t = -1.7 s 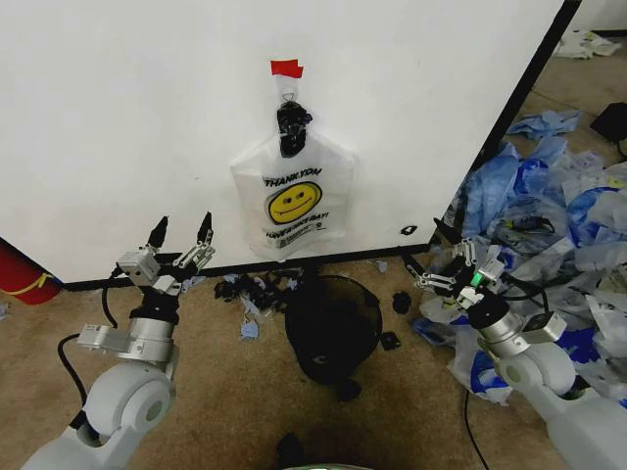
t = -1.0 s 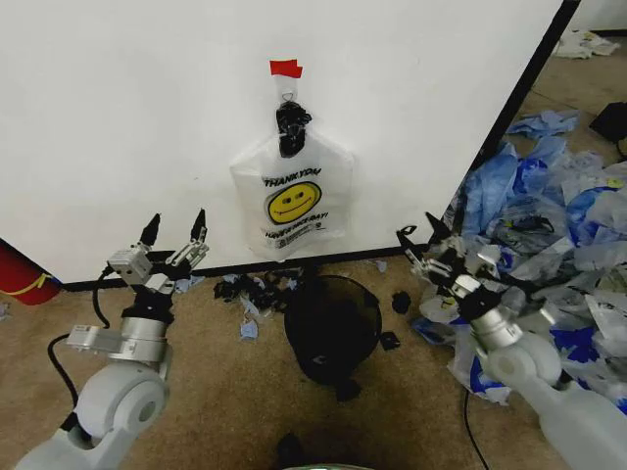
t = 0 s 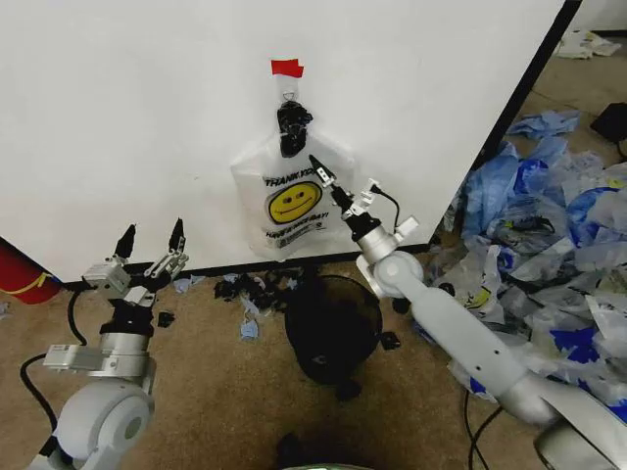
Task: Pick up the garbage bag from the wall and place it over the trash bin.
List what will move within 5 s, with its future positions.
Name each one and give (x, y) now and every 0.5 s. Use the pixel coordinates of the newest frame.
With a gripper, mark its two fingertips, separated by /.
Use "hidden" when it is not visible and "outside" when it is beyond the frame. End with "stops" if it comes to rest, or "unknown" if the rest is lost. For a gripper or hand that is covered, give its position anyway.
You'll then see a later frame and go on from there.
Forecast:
white smiley plastic bag with blue handles: (293, 197) (293, 197) (293, 197) (293, 197) (293, 197) (295, 197) (296, 198) (302, 203) (309, 205) (315, 207) (318, 209)
robot's left gripper: (132, 227)/(176, 221) (127, 231)/(172, 225) (122, 236)/(168, 230) (124, 239)/(170, 233) (128, 240)/(175, 236) (130, 240)/(176, 235) (136, 240)/(181, 236) (150, 241)/(194, 237) (159, 240)/(202, 237) stops
robot's right gripper: (323, 163)/(314, 155) (303, 153)/(295, 145) (301, 137)/(292, 128) (299, 132)/(293, 127) (300, 131)/(300, 130) (304, 139)/(304, 139) (319, 173)/(319, 173) (336, 207)/(336, 207) (343, 227)/(343, 227) (339, 244)/(339, 244) (342, 253)/(342, 253)

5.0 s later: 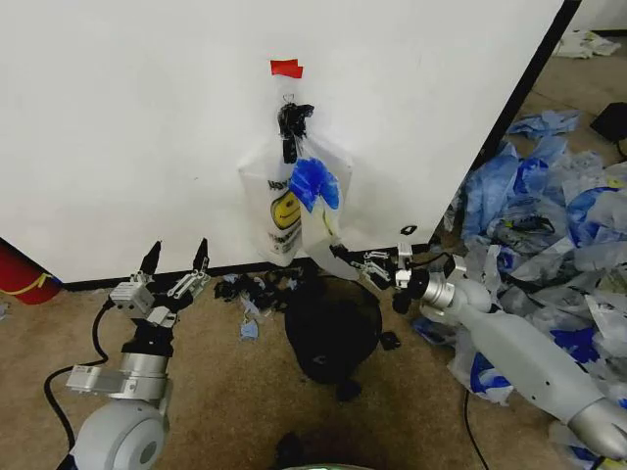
white smiley plastic bag with blue handles: (318, 209) (321, 212) (323, 215) (325, 218) (321, 217) (324, 215) (331, 216) stops
robot's left gripper: (159, 243)/(201, 240) (163, 241)/(206, 239) (167, 240)/(209, 238) (167, 240)/(209, 238) (176, 243)/(217, 242) (224, 227)/(261, 233) (279, 189)/(315, 199) (300, 184)/(336, 194) (305, 184)/(340, 195) (323, 184)/(338, 189) (328, 190)/(328, 190)
robot's right gripper: (342, 253)/(342, 253) (347, 262)/(347, 262) (349, 274)/(349, 274) (350, 288)/(350, 288) (350, 289)/(351, 289) (360, 277)/(360, 277) (370, 277)/(370, 277) (374, 280)/(374, 280) (372, 276)/(372, 276) (372, 272)/(372, 272) (369, 271)/(369, 271)

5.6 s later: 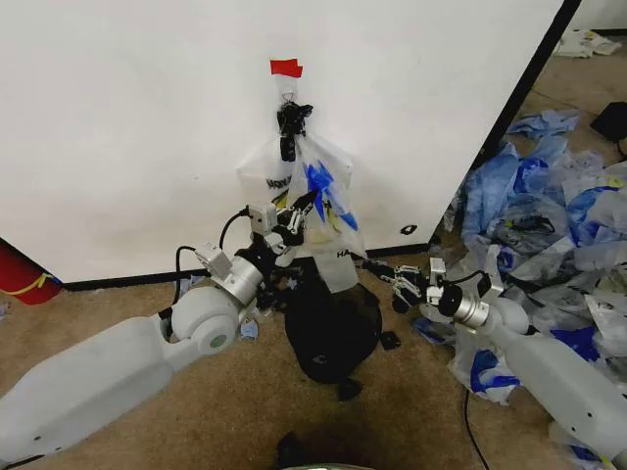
white smiley plastic bag with blue handles: (328, 215) (319, 209) (312, 202) stops
robot's left gripper: (315, 190)/(316, 190) (312, 196)/(312, 196) (308, 192)/(309, 192) (306, 193)/(306, 193) (308, 194)/(308, 194) (305, 196)/(305, 196) (305, 198)/(305, 198) (305, 199)/(305, 199) (307, 201)/(307, 201) (306, 203)/(306, 203) (305, 206)/(305, 206)
robot's right gripper: (370, 267)/(370, 268) (399, 240)/(397, 244) (388, 179)/(380, 199) (338, 186)/(330, 212) (326, 201)/(320, 225) (331, 187)/(320, 206) (336, 184)/(325, 200) (351, 169)/(338, 191) (331, 193)/(322, 217) (323, 193)/(313, 214) (329, 189)/(317, 207)

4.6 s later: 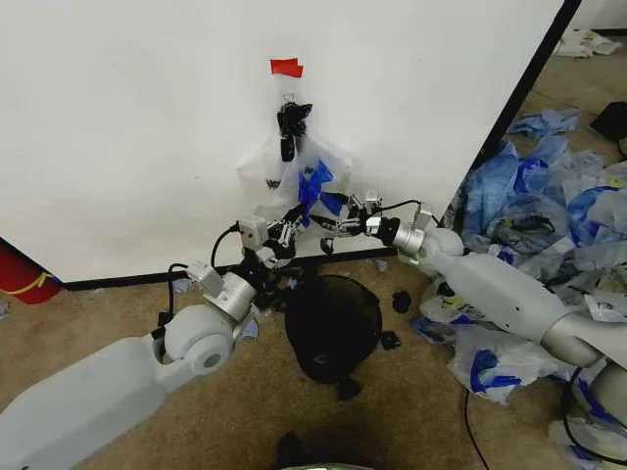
white smiley plastic bag with blue handles: (311, 200) (309, 199) (308, 199) (313, 200) (319, 202) (323, 205) (321, 214) (324, 231) (328, 239) (336, 217) (336, 215)
robot's left gripper: (305, 203)/(305, 203) (304, 207)/(304, 208) (304, 210)/(304, 210) (302, 210)/(302, 211) (298, 213)/(298, 213) (296, 221)/(296, 221) (287, 231)/(287, 231) (280, 245)/(280, 245) (279, 249)/(279, 249) (278, 213)/(278, 213) (256, 200)/(256, 200)
robot's right gripper: (326, 193)/(315, 213) (328, 189)/(318, 204) (327, 191)/(325, 194) (336, 178)/(336, 178) (373, 178)/(373, 178) (371, 191)/(371, 191) (367, 214)/(367, 215) (373, 216)/(373, 216) (376, 216)/(376, 216) (402, 172)/(402, 172) (416, 179)/(416, 179)

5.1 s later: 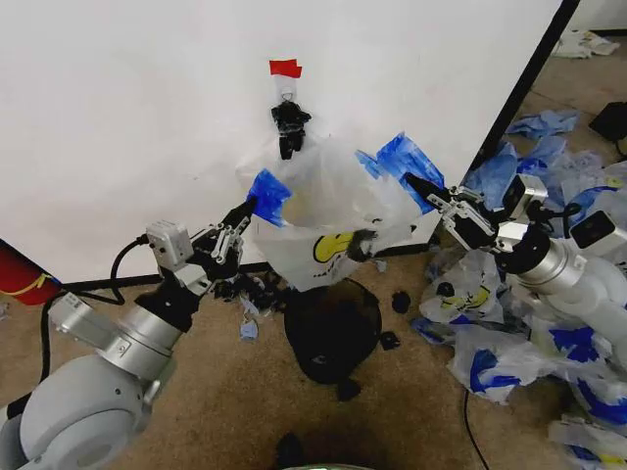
white smiley plastic bag with blue handles: (335, 215) (324, 255) (310, 274) (318, 292) (328, 300) (328, 303) (333, 307) (331, 315) (333, 335) (338, 341) (344, 348)
robot's left gripper: (253, 200)/(253, 200) (245, 227)/(245, 227) (257, 258)/(257, 258) (264, 287)/(264, 287) (274, 290)/(274, 291) (275, 296)/(275, 296) (275, 304)/(275, 304) (267, 325)/(267, 325) (263, 350)/(263, 350) (273, 366)/(273, 366) (274, 370)/(274, 370)
robot's right gripper: (416, 178)/(416, 178) (394, 203)/(394, 203) (357, 238)/(357, 238) (369, 261)/(369, 261) (385, 269)/(385, 270) (384, 266)/(384, 266) (388, 301)/(388, 301) (390, 325)/(390, 325) (395, 345)/(395, 345) (401, 356)/(401, 356) (404, 353)/(404, 353)

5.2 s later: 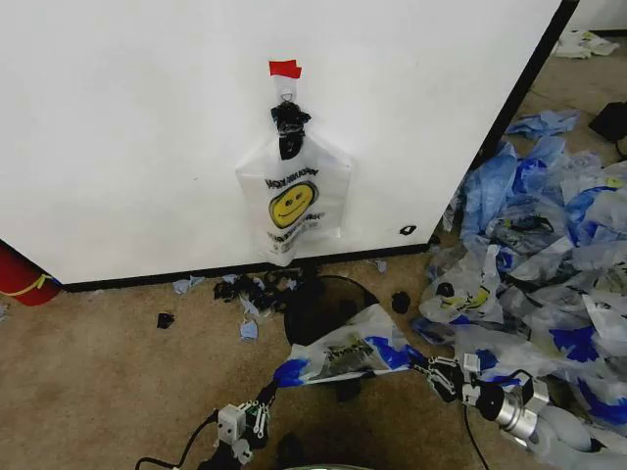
robot's left gripper: (275, 377)/(275, 377) (275, 372)/(275, 372) (276, 371)/(276, 371) (276, 373)/(276, 373) (274, 366)/(274, 366) (278, 363)/(279, 363) (279, 362)/(279, 363) (276, 362)/(276, 362) (279, 360)/(279, 360) (277, 362)/(292, 367) (258, 359)/(292, 371)
robot's right gripper: (404, 353)/(404, 353) (407, 340)/(407, 340) (406, 331)/(406, 331) (399, 329)/(399, 329) (397, 326)/(397, 326) (393, 325)/(393, 325) (388, 324)/(388, 325) (383, 325)/(383, 325) (384, 324)/(383, 325) (392, 314)/(385, 322) (424, 306)/(412, 331)

